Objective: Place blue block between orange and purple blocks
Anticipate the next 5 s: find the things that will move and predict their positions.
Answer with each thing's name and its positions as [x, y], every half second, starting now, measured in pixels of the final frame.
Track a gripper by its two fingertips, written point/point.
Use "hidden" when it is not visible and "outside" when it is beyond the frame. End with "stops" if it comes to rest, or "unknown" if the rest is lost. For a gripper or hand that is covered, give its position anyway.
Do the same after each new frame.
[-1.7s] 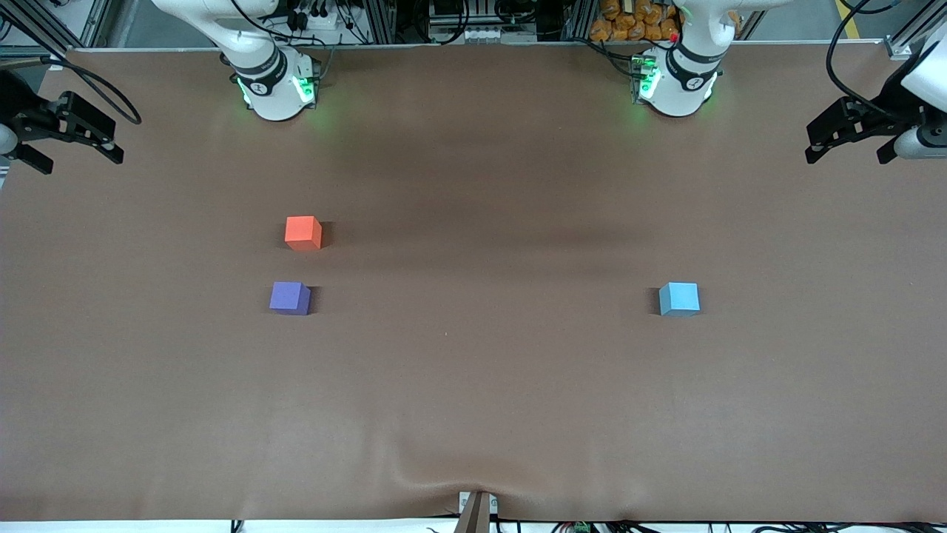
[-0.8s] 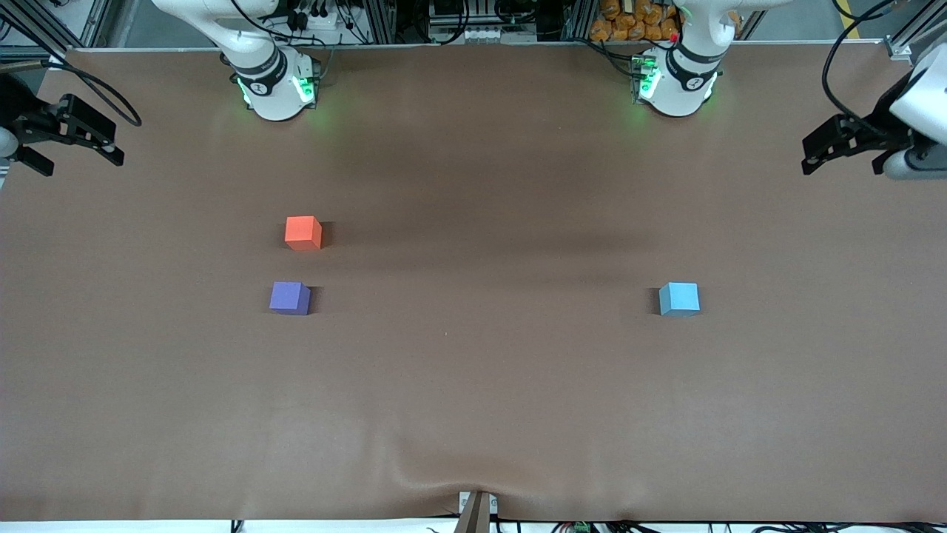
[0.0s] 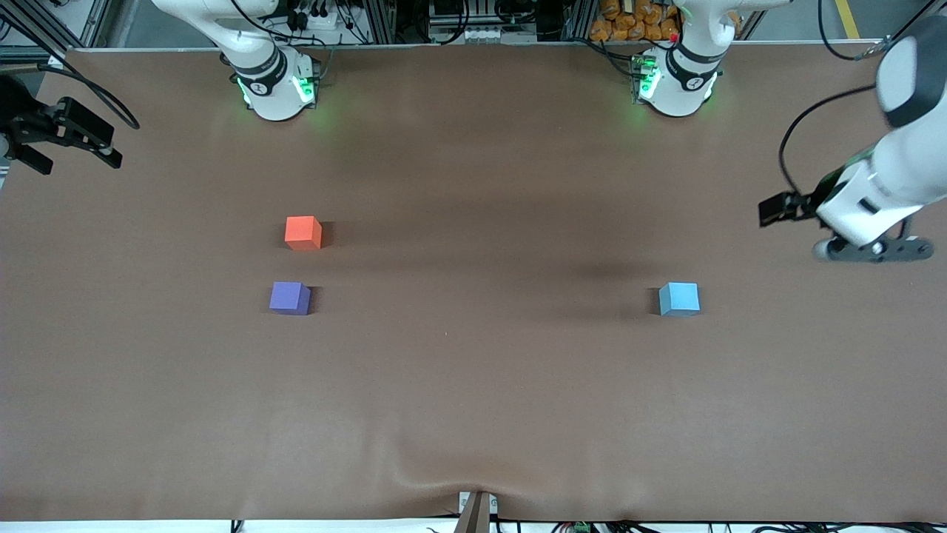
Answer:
blue block: [679, 299] [679, 299] [679, 299] [679, 299] [679, 299] [678, 299] [629, 297] [527, 287] [453, 272] [429, 266] [429, 266]
robot's left gripper: [763, 223]/[819, 223] [723, 261]/[771, 260] [693, 281]/[736, 281] [672, 293]/[713, 293] [662, 297]/[700, 296] [660, 297]/[692, 297] [623, 298]/[648, 301] [500, 278]/[527, 286] [430, 259]/[454, 269] [413, 255]/[441, 268] [426, 244]/[469, 259]
robot's right gripper: [54, 169]/[118, 163] [53, 170]/[117, 166] [52, 170]/[116, 167] [52, 170]/[116, 167] [53, 174]/[115, 172] [58, 180]/[120, 178] [67, 177]/[128, 174] [76, 179]/[136, 175] [77, 179]/[138, 175] [112, 190]/[169, 185] [161, 187]/[212, 177]

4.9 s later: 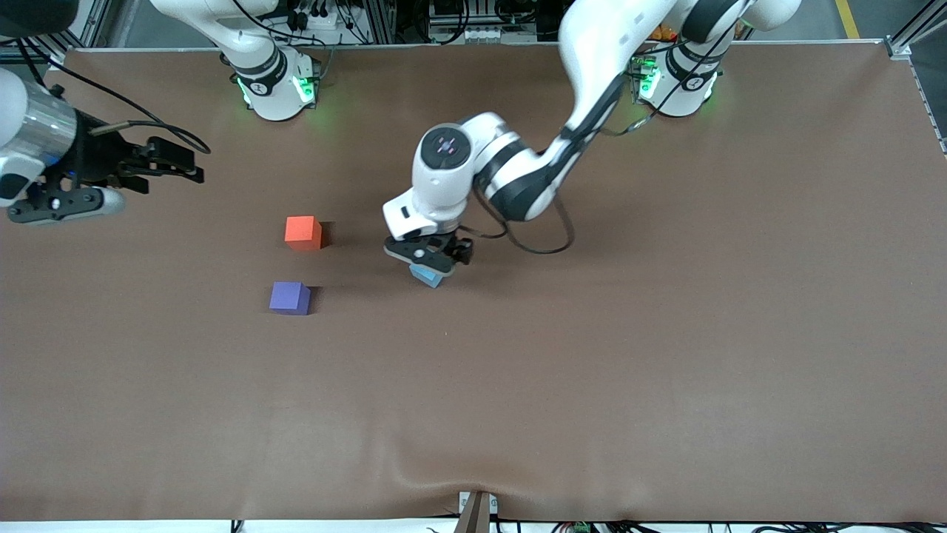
blue block: [429, 266] [429, 266] [429, 266] [429, 266] [429, 266] [429, 266] [429, 266] [425, 268] [376, 260] [330, 257] [310, 259]
robot's left gripper: [411, 245]/[451, 261] [595, 253]/[652, 252] [781, 222]/[839, 207] [801, 219]/[858, 203] [792, 221]/[848, 206] [791, 223]/[847, 209] [797, 223]/[854, 209] [799, 222]/[856, 208] [798, 222]/[855, 209] [794, 222]/[851, 209] [785, 222]/[842, 209]
robot's right gripper: [150, 187]/[201, 177] [260, 198]/[311, 191] [371, 217]/[417, 214] [401, 235]/[440, 248] [408, 246]/[444, 261] [413, 253]/[447, 269] [416, 258]/[443, 270] [417, 260]/[437, 269] [361, 249]/[385, 254] [299, 248]/[323, 249] [283, 252]/[305, 252]

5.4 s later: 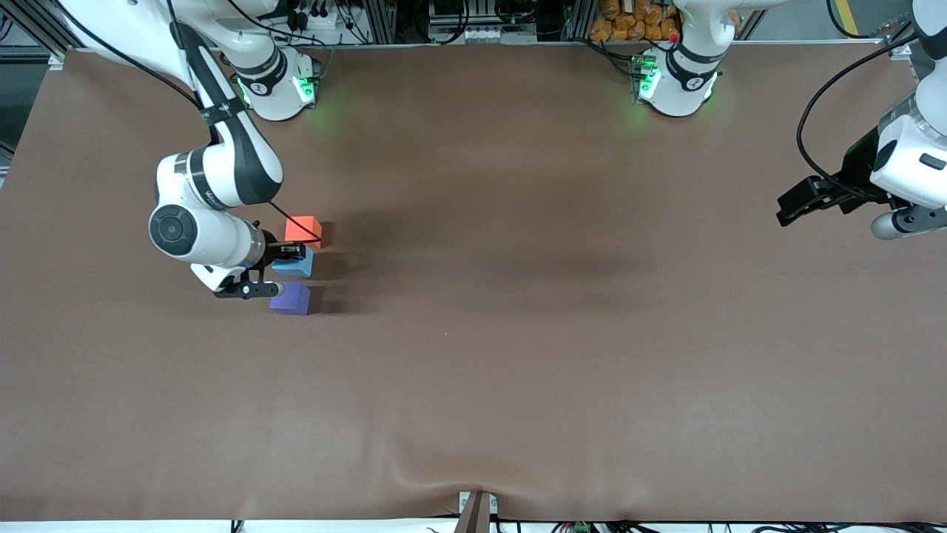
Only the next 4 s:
robot's left gripper: [783, 222]/[839, 209] [784, 222]/[840, 209] [782, 222]/[838, 209] [781, 222]/[837, 210] [781, 223]/[837, 210] [783, 223]/[839, 210] [786, 220]/[843, 208] [795, 185]/[856, 176] [805, 162]/[869, 153]
robot's right gripper: [277, 255]/[299, 255] [278, 260]/[300, 259] [284, 260]/[305, 259] [282, 261]/[302, 260] [273, 261]/[308, 261] [261, 257]/[300, 255] [227, 270]/[273, 267] [132, 232]/[189, 230] [72, 181]/[140, 181]

